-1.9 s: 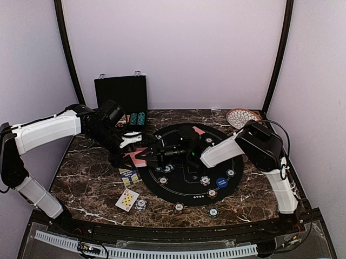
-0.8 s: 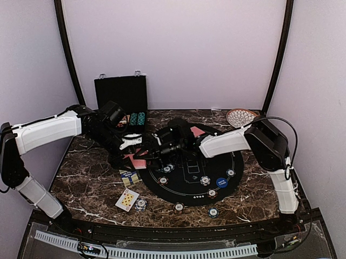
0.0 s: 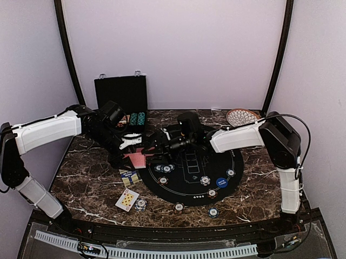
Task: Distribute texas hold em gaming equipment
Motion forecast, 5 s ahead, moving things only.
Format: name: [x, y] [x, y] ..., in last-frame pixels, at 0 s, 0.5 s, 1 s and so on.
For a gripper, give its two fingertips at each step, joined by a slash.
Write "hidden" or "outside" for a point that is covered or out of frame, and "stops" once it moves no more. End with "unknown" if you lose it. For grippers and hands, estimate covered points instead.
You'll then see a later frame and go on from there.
red-backed playing card: [136, 159] [136, 159] [137, 159] [139, 159] [141, 159] [152, 157] [184, 166] [204, 173] stops
robot's right gripper: [142, 153]/[148, 162] [134, 160]/[140, 169] [140, 160]/[145, 167] [143, 158]/[146, 162] [148, 159]/[149, 160] [159, 157]/[159, 157] [196, 155]/[196, 155] [211, 173]/[212, 173] [209, 158]/[219, 164] [161, 149]/[172, 160] [142, 150]/[152, 161]

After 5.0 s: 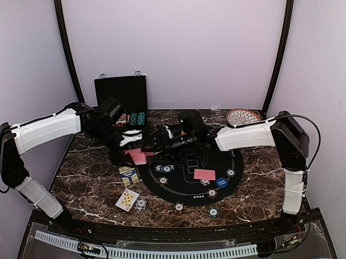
red-backed playing card: [136, 155] [136, 155] [137, 155] [140, 155] [141, 154] [141, 154] [152, 144] [157, 137] [150, 145] [147, 149] [149, 151]
robot's right gripper: [142, 151]/[151, 161] [134, 153]/[143, 163] [134, 156]/[142, 165] [141, 155]/[148, 162] [146, 151]/[149, 155] [148, 156]/[149, 157] [159, 146]/[159, 146] [168, 137]/[168, 137] [153, 146]/[154, 146] [152, 147]/[154, 150] [153, 144]/[161, 150]

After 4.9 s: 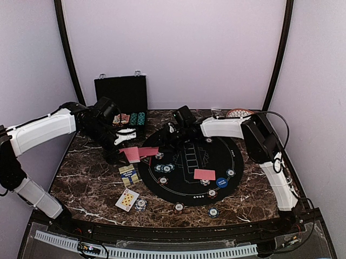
red-backed playing card: [130, 154] [131, 153] [131, 153] [132, 152] [133, 152] [135, 153] stops
robot's right gripper: [152, 146]/[159, 151] [155, 141]/[165, 151] [140, 148]/[150, 159] [132, 151]/[142, 161] [128, 153]/[138, 163] [135, 154]/[143, 163] [136, 153]/[144, 162] [137, 154]/[144, 163] [140, 151]/[144, 156] [147, 153]/[148, 154] [153, 148]/[153, 148]

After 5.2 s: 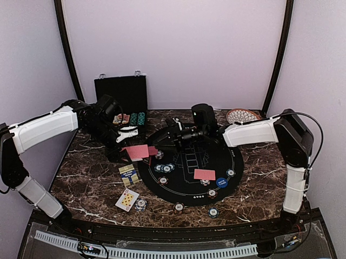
red-backed playing card: [137, 152] [137, 152] [138, 151] [143, 147] [168, 129] [186, 126] [189, 128] [189, 129] [188, 131] stops
robot's right gripper: [154, 144]/[156, 148] [147, 152]/[150, 157] [146, 154]/[146, 154] [152, 152]/[152, 152] [177, 131]/[177, 131] [196, 128]/[196, 128] [193, 127]/[194, 127] [193, 130]/[194, 130] [193, 131]/[195, 133] [195, 131]/[201, 135] [181, 123]/[191, 131]

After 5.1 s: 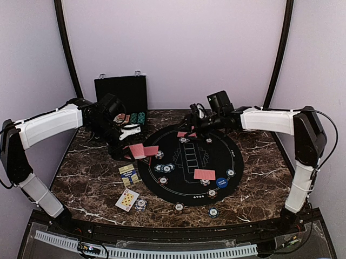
robot's right gripper: [175, 129]/[185, 137] [149, 147]/[158, 155] [139, 148]/[147, 157] [132, 150]/[140, 158] [137, 150]/[143, 156] [139, 150]/[145, 156] [139, 148]/[145, 155] [142, 147]/[145, 151] [147, 149]/[149, 151] stops

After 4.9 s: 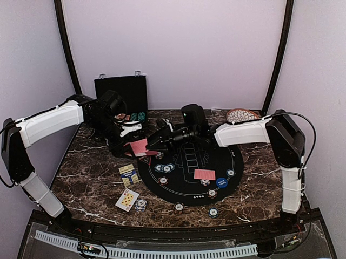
red-backed playing card: [139, 146] [138, 147] [138, 147] [138, 147] [138, 146] [138, 145] [139, 145] [142, 146] [167, 146] [192, 166] [200, 169]
robot's right gripper: [148, 148]/[148, 148] [154, 141]/[155, 142] [149, 146]/[152, 151] [147, 148]/[150, 153] [146, 148]/[147, 151] [144, 147]/[144, 149] [145, 148]/[145, 149] [152, 149]/[152, 149] [176, 148]/[176, 148] [205, 173]/[205, 174] [213, 180]/[216, 181]

